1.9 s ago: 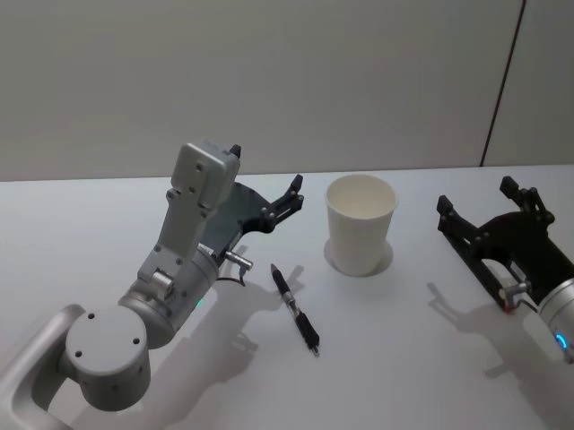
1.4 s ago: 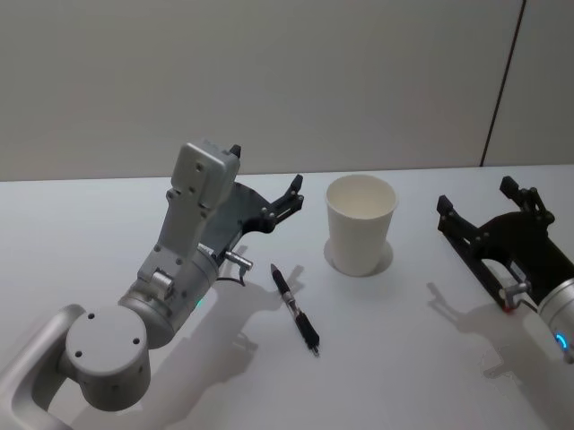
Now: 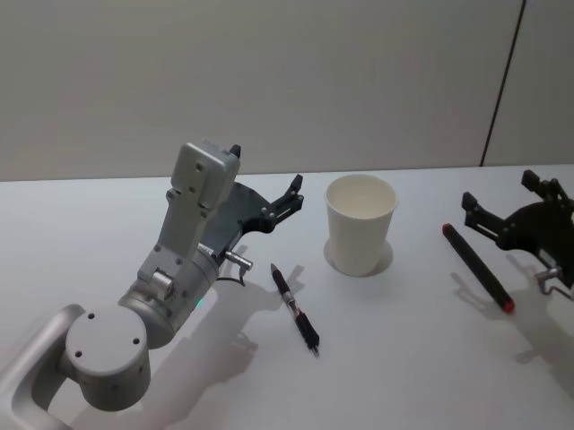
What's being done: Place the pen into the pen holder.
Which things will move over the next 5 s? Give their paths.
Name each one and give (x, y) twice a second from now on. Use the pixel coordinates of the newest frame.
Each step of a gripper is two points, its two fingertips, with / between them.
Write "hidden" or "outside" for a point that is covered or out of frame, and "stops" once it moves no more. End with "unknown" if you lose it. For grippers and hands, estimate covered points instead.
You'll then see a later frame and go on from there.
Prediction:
black marker with red ends: (478, 268) (478, 268) (478, 268) (478, 268) (478, 268) (477, 268) (476, 268) (476, 269) (475, 269) (474, 269) (477, 255)
robot's right gripper: (465, 196)/(523, 174) (474, 205)/(525, 184) (467, 227)/(518, 212) (460, 245)/(511, 232) (448, 252)/(499, 238) (439, 256)/(488, 241) (442, 254)/(479, 243) (451, 252)/(469, 247) (456, 252)/(465, 249) stops

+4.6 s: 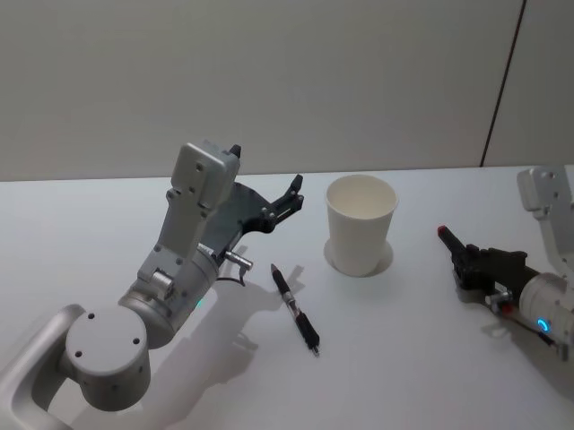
black marker with red ends: (474, 269) (478, 251) (482, 222) (482, 167) (456, 124) (405, 115) (367, 113) (356, 123) (355, 135) (351, 142) (354, 149)
robot's right gripper: (456, 252)/(465, 249) (457, 244)/(467, 241) (466, 201)/(476, 199) (473, 144)/(484, 142) (443, 84)/(454, 82) (375, 84)/(387, 81) (350, 87)/(362, 83) (340, 101)/(351, 96) (339, 113)/(350, 108) (333, 119)/(344, 114) (337, 127)/(348, 123)

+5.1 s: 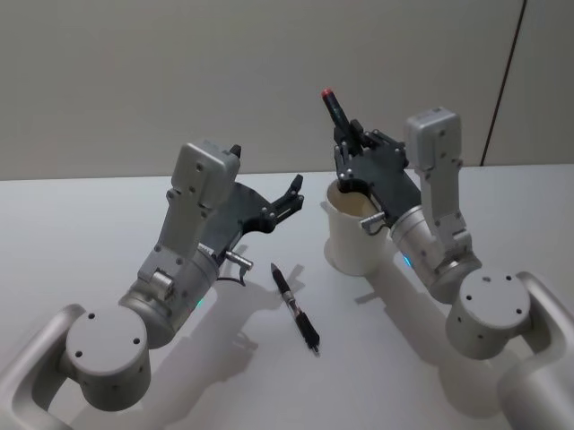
black marker with red ends: (355, 150) (359, 153) (360, 153) (360, 153) (360, 154) (360, 154) (358, 180) (366, 201) (371, 206) stops
robot's right gripper: (339, 128)/(350, 123) (342, 130)/(353, 125) (343, 130)/(354, 126) (343, 131)/(354, 126) (343, 131)/(354, 126) (343, 131)/(354, 126) (332, 133)/(363, 120) (320, 139)/(376, 116) (342, 127)/(399, 104) (418, 111)/(476, 93) (479, 105)/(539, 90)

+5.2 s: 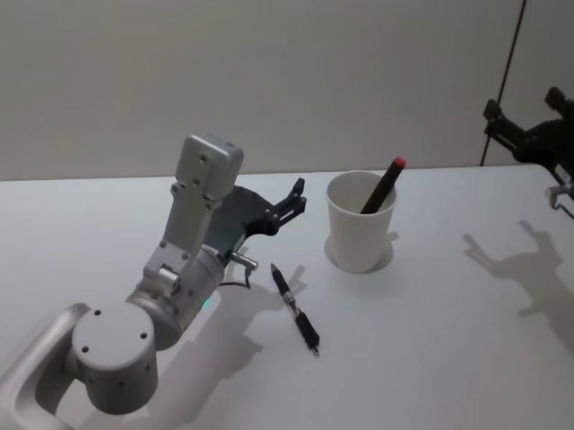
robot's left gripper: (240, 159)/(298, 185) (245, 190)/(303, 210) (260, 244)/(316, 262) (258, 261)/(314, 279) (244, 244)/(299, 263) (247, 252)/(301, 272) (252, 264)/(304, 286) (255, 269)/(306, 293) (262, 273)/(305, 294) (269, 276)/(299, 291) (271, 278)/(296, 290)
robot's right gripper: (490, 103)/(551, 89) (501, 102)/(563, 89) (505, 102)/(567, 88) stops

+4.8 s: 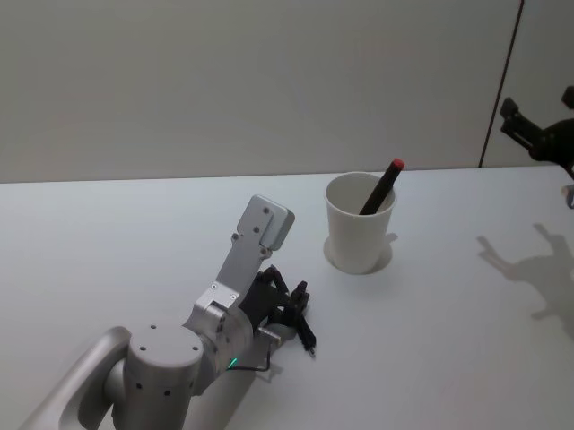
black and silver ballpoint pen: (294, 312) (291, 312) (285, 313) (274, 311) (269, 310) (269, 310) (264, 305) (253, 267) (240, 210) (236, 155) (271, 112)
robot's left gripper: (270, 277)/(297, 290) (272, 279)/(294, 289) (274, 280)/(291, 289) (276, 281)/(289, 288) (278, 283)/(286, 287) (278, 283)/(286, 287) (276, 281)/(284, 285) (258, 248)/(266, 251) (236, 188)/(245, 191) (234, 112)/(244, 114) (275, 48)/(286, 51)

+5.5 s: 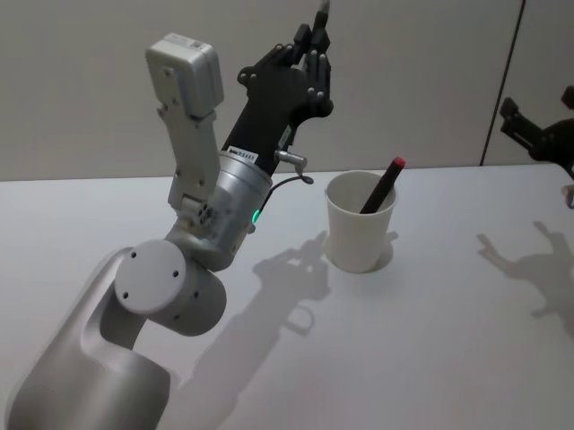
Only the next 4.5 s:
black and silver ballpoint pen: (305, 68) (315, 64) (317, 63) (305, 71) (285, 91) (273, 110) (281, 130) (292, 137) (300, 130) (306, 135)
robot's left gripper: (311, 34)/(321, 36) (325, 30)/(336, 32) (321, 29)/(332, 31) (308, 35)/(318, 35) (283, 57)/(293, 58) (271, 73)/(280, 74) (285, 102)/(294, 103) (296, 104)/(306, 106) (307, 92)/(317, 94) (314, 105)/(324, 108)
robot's right gripper: (506, 101)/(568, 88) (491, 104)/(552, 88) (446, 118)/(500, 94) (391, 141)/(438, 106) (383, 138)/(427, 100) (397, 117)/(439, 84) (417, 79)/(452, 63) (418, 63)/(446, 67) (376, 84)/(402, 100) (351, 88)/(375, 105)

